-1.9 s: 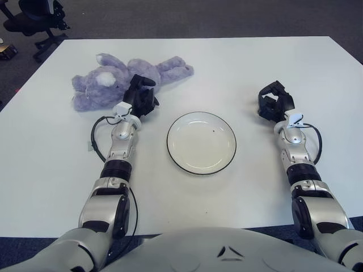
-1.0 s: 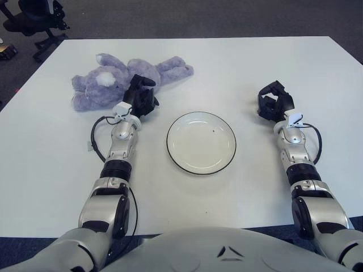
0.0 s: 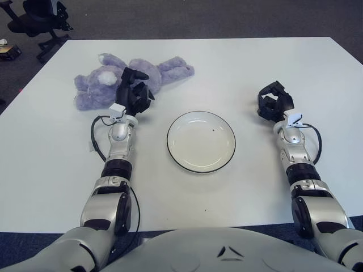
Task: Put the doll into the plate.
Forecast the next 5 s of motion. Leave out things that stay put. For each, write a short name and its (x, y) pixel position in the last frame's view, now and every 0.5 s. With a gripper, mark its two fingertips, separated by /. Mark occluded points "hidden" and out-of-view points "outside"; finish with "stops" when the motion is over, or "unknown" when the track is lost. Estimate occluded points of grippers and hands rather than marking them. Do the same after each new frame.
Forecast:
left gripper: (147, 86)/(149, 78) (145, 92)/(148, 79) (144, 98)/(148, 80) (137, 96)/(139, 73) (127, 89)/(125, 59) (118, 84)/(112, 47) (112, 82)/(103, 39) (107, 81)/(94, 31) (102, 83)/(90, 38) (96, 86)/(87, 44) (100, 93)/(98, 54)

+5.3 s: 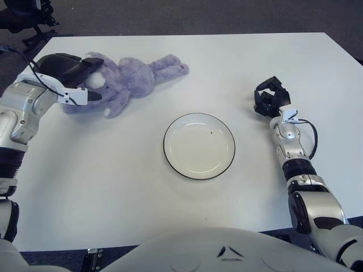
purple plush rabbit: (124, 83) (124, 83) (123, 81) (119, 79) (118, 77) (119, 78) (125, 79) (140, 81) (152, 82) (162, 82) (175, 83)
left gripper: (102, 97)/(104, 61) (103, 97)/(105, 63) (105, 96)/(104, 62) (105, 93)/(99, 61) (107, 92)/(96, 63) (110, 94)/(97, 66) (114, 98)/(104, 68) (125, 101)/(121, 70) (133, 101)/(133, 71) (141, 101)/(144, 73) (151, 100)/(156, 74)

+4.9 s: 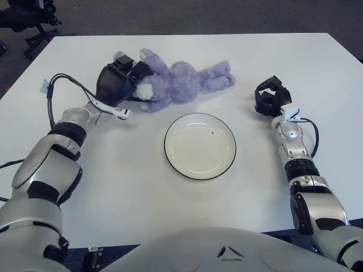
purple plush rabbit: (170, 82) (193, 84) (203, 86) (210, 86) (215, 86) (221, 86) (222, 86) (224, 86) (226, 86) stops
left gripper: (147, 100)/(152, 74) (166, 101)/(173, 74) (177, 102)/(185, 76) (183, 103)/(192, 76) (188, 103)/(197, 76) (193, 103)/(202, 75) (194, 103)/(204, 75) (196, 103)/(206, 75) (198, 103)/(208, 75) stops
right gripper: (256, 92)/(258, 88) (255, 91)/(256, 88) (256, 92)/(257, 89) (261, 89)/(262, 85) (268, 84)/(268, 80) (274, 79)/(275, 75) (272, 66)/(275, 60) (269, 65)/(269, 56) (266, 69)/(259, 53) (261, 70)/(248, 51) (255, 72)/(241, 54)

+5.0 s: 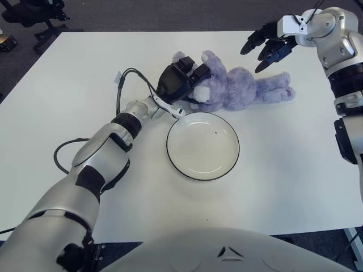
purple plush rabbit: (228, 86) (229, 86) (230, 86) (232, 86) (234, 86) (236, 91) (237, 96) (237, 97) (236, 94) (233, 89) (231, 82)
left gripper: (200, 102)/(210, 75) (201, 102)/(212, 74) (202, 102)/(213, 74) (203, 101)/(215, 74) (202, 100)/(217, 75) (202, 99)/(217, 75) (202, 99)/(217, 74) (202, 99)/(216, 74) (202, 99)/(216, 74) (201, 97)/(216, 72) (201, 94)/(216, 69)
right gripper: (255, 72)/(241, 54) (249, 77)/(236, 58) (242, 82)/(232, 63) (237, 89)/(231, 68) (237, 94)/(235, 71) (240, 100)/(236, 76) (244, 104)/(237, 79) (243, 104)/(237, 80) (240, 101)/(236, 78) (237, 96)/(234, 72) (235, 92)/(234, 66)

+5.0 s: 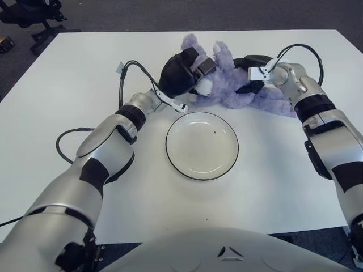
purple plush rabbit: (231, 82) (225, 73) (222, 65) (222, 53) (226, 49) (233, 74) (228, 79) stops
left gripper: (201, 94)/(216, 69) (200, 90)/(212, 63) (197, 83)/(202, 55) (196, 76)/(193, 48) (199, 67)/(187, 44) (171, 49)/(167, 37) (159, 49)/(158, 41) (156, 49)/(156, 40) stops
right gripper: (235, 92)/(234, 66) (234, 87)/(233, 59) (235, 84)/(237, 53) (237, 78)/(240, 42) (238, 78)/(252, 37) (243, 90)/(246, 60) (240, 97)/(240, 70) (237, 99)/(239, 72) (235, 100)/(238, 73) (236, 104)/(238, 73) (245, 109)/(244, 69)

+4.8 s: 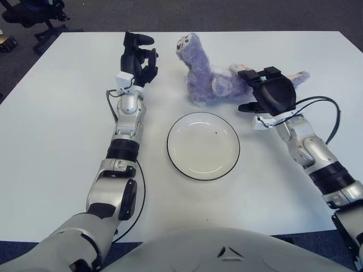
left gripper: (155, 48)/(154, 41) (157, 49)/(156, 42) (160, 48)/(158, 42) (162, 49)/(160, 43) (165, 50)/(162, 43) (167, 51)/(165, 44) (169, 52)/(167, 45) stops
right gripper: (238, 108)/(238, 73) (259, 112)/(255, 63) (268, 109)/(265, 55) (270, 92)/(270, 40) (268, 80)/(260, 42) (259, 76)/(251, 45) (253, 75)/(245, 49) (244, 76)/(236, 51) (238, 79)/(232, 56) (234, 83)/(227, 59) (233, 91)/(223, 67)

